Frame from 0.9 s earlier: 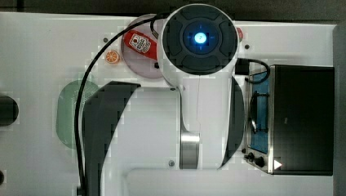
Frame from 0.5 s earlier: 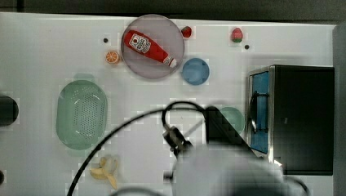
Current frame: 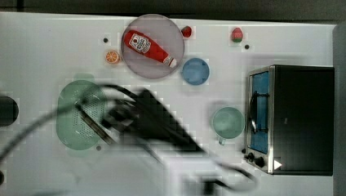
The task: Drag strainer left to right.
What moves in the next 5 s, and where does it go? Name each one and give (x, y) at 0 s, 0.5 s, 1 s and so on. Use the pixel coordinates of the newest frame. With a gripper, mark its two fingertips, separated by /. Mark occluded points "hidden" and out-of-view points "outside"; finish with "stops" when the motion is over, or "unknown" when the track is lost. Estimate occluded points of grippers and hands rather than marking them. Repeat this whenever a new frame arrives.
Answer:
green oval strainer: (82, 115) (82, 115) (82, 115) (82, 115) (84, 115) (92, 116) (111, 116) (131, 115) (155, 113) (176, 114) (188, 115)
gripper: (161, 149)/(129, 113) (87, 143)/(74, 116) (63, 142)/(58, 117) (79, 127)/(77, 104) (97, 130)/(97, 108) (109, 130)/(110, 108) (123, 123)/(125, 101) (151, 129)/(153, 108) (171, 125)/(173, 104) (195, 126)/(198, 104) (201, 126)/(202, 105)

